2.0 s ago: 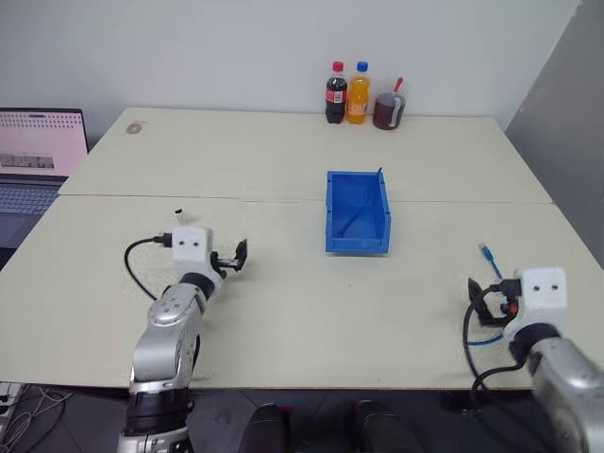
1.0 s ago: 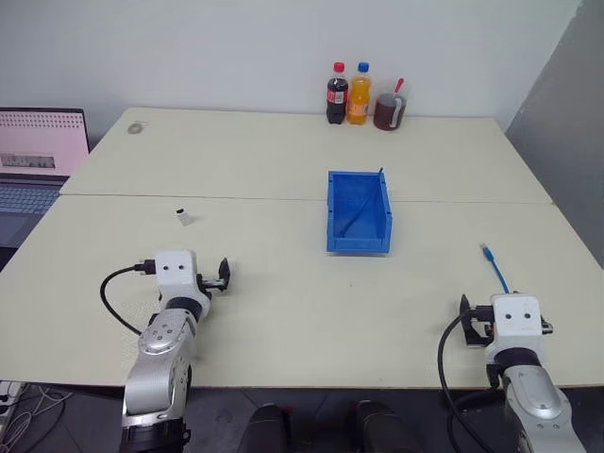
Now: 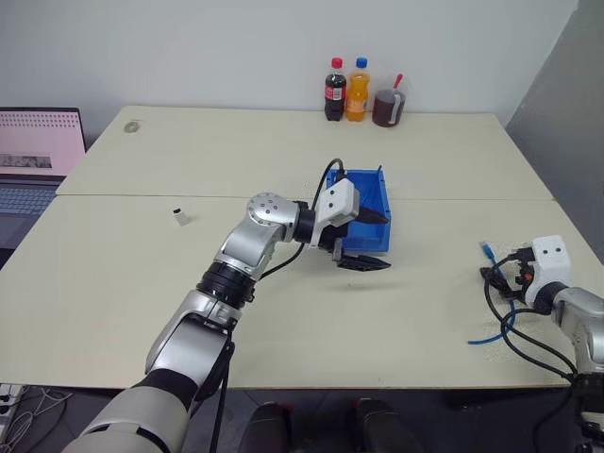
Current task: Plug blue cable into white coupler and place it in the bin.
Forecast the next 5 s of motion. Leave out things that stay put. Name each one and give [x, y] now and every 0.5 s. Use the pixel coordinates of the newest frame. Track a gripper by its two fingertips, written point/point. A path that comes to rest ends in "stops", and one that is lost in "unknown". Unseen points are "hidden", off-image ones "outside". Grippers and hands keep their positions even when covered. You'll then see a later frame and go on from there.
blue ethernet cable: [506, 300] [507, 303] [502, 310] [406, 315] [379, 320] [380, 322] [377, 319] [375, 317] [427, 238] [450, 228] [458, 234]
left gripper: [390, 221]/[392, 265] [379, 227]/[379, 273] [359, 220]/[357, 266] [252, 305]/[271, 350] [244, 312]/[271, 351] [294, 277]/[294, 319] [308, 291]/[301, 315] [297, 295]/[296, 303] [327, 277]/[327, 282] [337, 283]/[336, 288] [338, 294]/[337, 299]
right gripper: [479, 270]/[510, 259] [484, 270]/[500, 262] [470, 265]/[473, 261] [345, 290]/[347, 280] [327, 317]/[330, 291] [358, 303]/[374, 273] [375, 304]/[399, 278] [378, 303]/[403, 278] [356, 338]/[369, 315] [348, 318]/[358, 305] [341, 297]/[348, 290]

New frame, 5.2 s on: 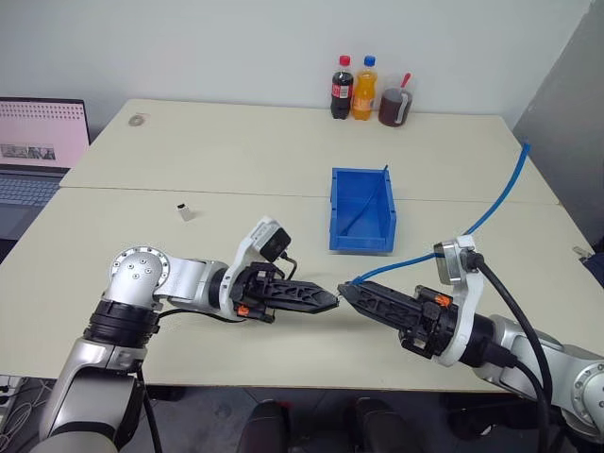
blue ethernet cable: [461, 236] [456, 230] [453, 226] [457, 200] [461, 177] [467, 173] [476, 172] [479, 174] [480, 176] [447, 197] [413, 217]
white coupler: [183, 216] [183, 216] [183, 216] [183, 216] [183, 216] [183, 216] hidden hidden hidden hidden [352, 301]
left gripper: [338, 298]/[338, 304] [340, 297]/[340, 302] [336, 302]/[337, 308] [268, 276]/[288, 285] [199, 242]/[238, 249] [163, 216]/[209, 216] [171, 210]/[211, 208] [174, 210]/[202, 208] [176, 210]/[193, 209] [267, 253]/[276, 261] [357, 296]/[358, 313]
right gripper: [338, 289]/[343, 284] [341, 288]/[345, 283] [342, 292]/[345, 287] [345, 261]/[349, 257] [349, 234]/[353, 230] [356, 225]/[360, 221] [364, 221]/[368, 218] [368, 221]/[372, 217] [373, 220]/[377, 216] [363, 248]/[367, 242] [353, 277]/[358, 268]

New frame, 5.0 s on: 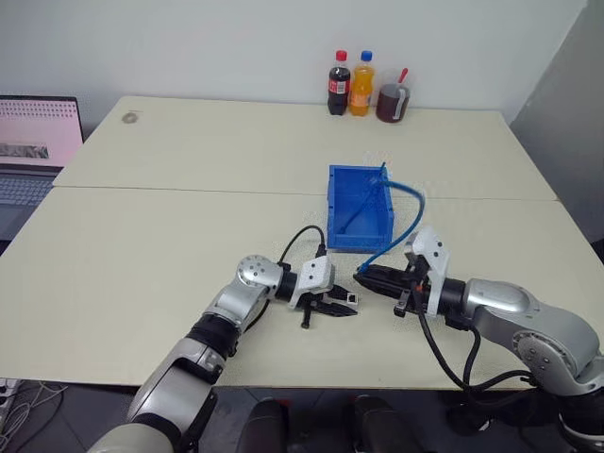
blue ethernet cable: [413, 217] [399, 230] [394, 237] [389, 241] [381, 255] [375, 280] [361, 294] [349, 290] [360, 264] [393, 187] [418, 130]
white coupler: [352, 301] [351, 301] [351, 301] [350, 300] [349, 299] [348, 300] [346, 303] [343, 306] [345, 290] [352, 245] [360, 213]
left gripper: [357, 296]/[358, 313] [356, 295]/[358, 312] [356, 294]/[358, 311] [355, 294]/[357, 311] [354, 295]/[356, 311] [353, 295]/[355, 311] [351, 298]/[354, 314] [347, 301]/[351, 317] [338, 288]/[347, 306] [320, 252]/[340, 277] [301, 225]/[333, 254]
right gripper: [353, 277]/[358, 268] [348, 292]/[353, 282] [349, 296]/[354, 286] [350, 294]/[354, 285] [347, 295]/[351, 286] [346, 297]/[350, 288] [344, 301]/[347, 292] [340, 304]/[342, 295] [342, 286]/[345, 277] [353, 237]/[356, 230] [363, 193]/[366, 187]

